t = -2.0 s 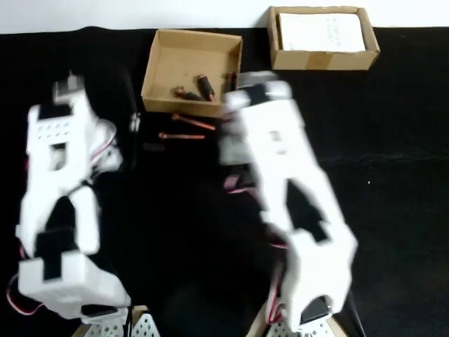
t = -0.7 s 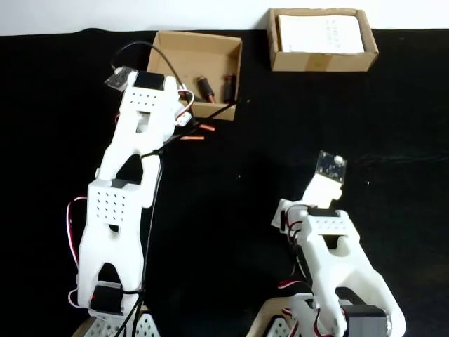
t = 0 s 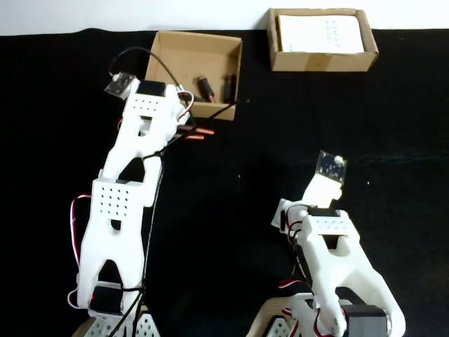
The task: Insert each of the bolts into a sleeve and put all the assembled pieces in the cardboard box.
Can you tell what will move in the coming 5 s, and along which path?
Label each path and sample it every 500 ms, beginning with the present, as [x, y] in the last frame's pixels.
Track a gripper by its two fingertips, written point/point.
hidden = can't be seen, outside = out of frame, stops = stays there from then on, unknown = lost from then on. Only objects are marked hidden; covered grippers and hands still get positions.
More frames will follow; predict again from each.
copper bolt: [181, 137] [172, 150] [166, 164] [162, 170] [159, 170] [154, 170] [153, 170] [158, 161] [134, 143] [143, 131] [188, 125]
copper bolt: [192, 129] [181, 148] [173, 167] [169, 174] [169, 172] [168, 168] [168, 166] [167, 165] [167, 164] hidden hidden
black sleeve: hidden hidden hidden hidden hidden hidden hidden hidden [258, 181] [254, 178] [248, 172]
black sleeve: hidden hidden [139, 162] [138, 161] hidden hidden hidden hidden [130, 155] hidden hidden
left gripper: [166, 141]/[173, 126] [162, 148]/[174, 139] [158, 156]/[174, 153] [152, 157]/[171, 156] [145, 157]/[165, 154] [140, 159]/[159, 154] [141, 159]/[155, 155] [149, 150]/[159, 148] [128, 142]/[139, 140] [139, 135]/[150, 134] [183, 128]/[194, 129]
right gripper: [292, 216]/[304, 220] [292, 216]/[304, 220] [292, 216]/[304, 220] [292, 216]/[304, 220] [292, 216]/[304, 220] [292, 216]/[304, 220] [292, 216]/[304, 220] [291, 215]/[304, 219] [267, 197]/[282, 195] [247, 182]/[263, 176] [240, 177]/[257, 171]

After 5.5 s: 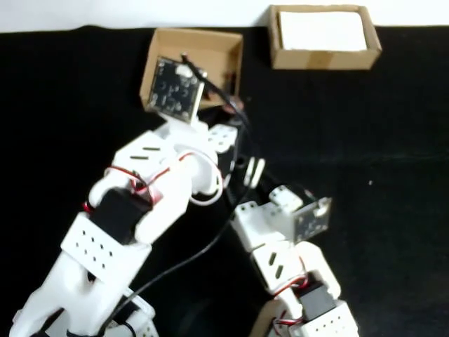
copper bolt: [232, 119] [246, 128] [241, 150] [235, 116] [230, 81] [224, 46] [217, 64] [220, 79] hidden hidden [220, 81]
copper bolt: hidden hidden [167, 164] [167, 164] [167, 164] [167, 164] [167, 164] [167, 164] [167, 164] [169, 165] [185, 169]
black sleeve: [241, 167] [243, 167] [243, 168] [236, 129] [230, 89] [223, 50] [217, 66] [219, 82] hidden hidden [219, 85]
left gripper: [227, 121]/[238, 123] [240, 128]/[251, 131] [233, 151]/[250, 159] [181, 164]/[197, 168] [130, 177]/[144, 178] [79, 190]/[91, 188] [79, 204]/[91, 201] [78, 194]/[90, 191] [81, 151]/[95, 149] [120, 152]/[138, 150] [153, 149]/[169, 149]
right gripper: [234, 172]/[250, 166] [235, 172]/[251, 166] [235, 173]/[251, 166] [228, 132]/[245, 127] [221, 90]/[238, 87] [215, 49]/[232, 48] [208, 62]/[225, 62] [207, 67]/[228, 68] [221, 57]/[242, 57] [288, 92]/[307, 94] [323, 122]/[342, 125]

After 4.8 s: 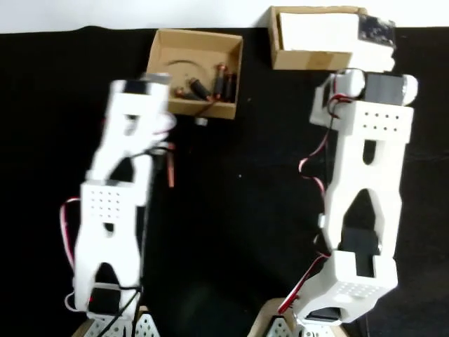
copper bolt: [170, 165] [208, 175] [208, 175] [208, 175] [208, 175] [208, 175] [208, 175] [208, 175] [208, 175] [208, 175] hidden
black sleeve: hidden [192, 171] [192, 171] hidden hidden [192, 171] [195, 164] [200, 152] hidden hidden hidden
left gripper: [144, 153]/[163, 152] [166, 144]/[180, 145] [58, 118]/[72, 114] [37, 171]/[51, 164] [40, 176]/[54, 170] [41, 179]/[55, 173] [35, 175]/[50, 168] [55, 155]/[70, 151] [126, 147]/[142, 150] [194, 168]/[212, 176] [194, 163]/[209, 170]
right gripper: [328, 112]/[347, 116] [316, 137]/[335, 139] [205, 171]/[224, 164] [170, 167]/[194, 159] [178, 171]/[198, 163] [183, 173]/[200, 167] [189, 165]/[202, 161] [225, 128]/[238, 129] [309, 92]/[321, 97] [384, 94]/[395, 102] [384, 105]/[395, 114]

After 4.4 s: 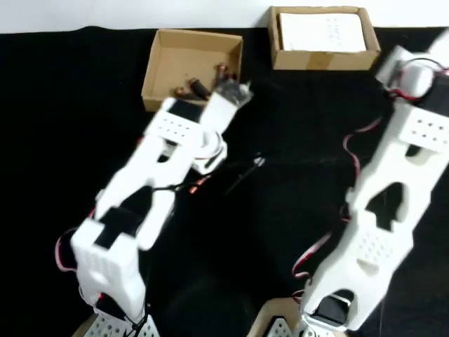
copper bolt: [208, 175] hidden hidden hidden hidden [142, 72] [173, 116] [223, 133] [239, 128] [231, 129] [232, 137]
black sleeve: hidden hidden hidden hidden hidden [255, 186] [240, 169] [239, 169] [235, 169] stops
left gripper: [194, 168]/[213, 177] [194, 164]/[209, 171] [194, 159]/[206, 165] [193, 143]/[203, 148] [180, 87]/[192, 90] [137, 78]/[151, 78] [168, 118]/[181, 119] [217, 132]/[229, 135] [233, 126]/[244, 129] [225, 127]/[237, 130] [223, 140]/[237, 143]
right gripper: [384, 91]/[395, 100] [384, 103]/[395, 111] [384, 115]/[395, 123] [378, 131]/[389, 139] [331, 164]/[345, 168] [247, 189]/[263, 183] [233, 172]/[249, 167] [231, 173]/[247, 168] [228, 174]/[244, 168] stops

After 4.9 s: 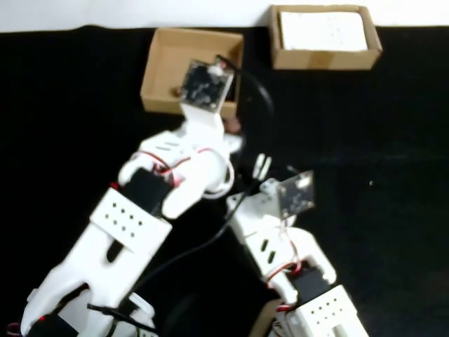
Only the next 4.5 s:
copper bolt: [232, 136] [232, 139] [232, 141] [225, 121] [217, 95] [211, 79] [209, 82] stops
black sleeve: [235, 168] [234, 160] [233, 151] [225, 126] [216, 98] [210, 80] stops
left gripper: [226, 134]/[240, 138] [209, 162]/[226, 165] [193, 191]/[212, 193] [161, 201]/[178, 202] [124, 207]/[138, 206] [104, 209]/[116, 208] [120, 203]/[131, 204] [133, 199]/[144, 201] stops
right gripper: [227, 173]/[243, 167] [226, 163]/[242, 158] [225, 153]/[242, 148] [217, 127]/[234, 124] [209, 98]/[224, 96] [205, 77]/[220, 75] [214, 62]/[232, 60] [243, 78]/[262, 76] [323, 193]/[341, 193] [296, 210]/[311, 209]

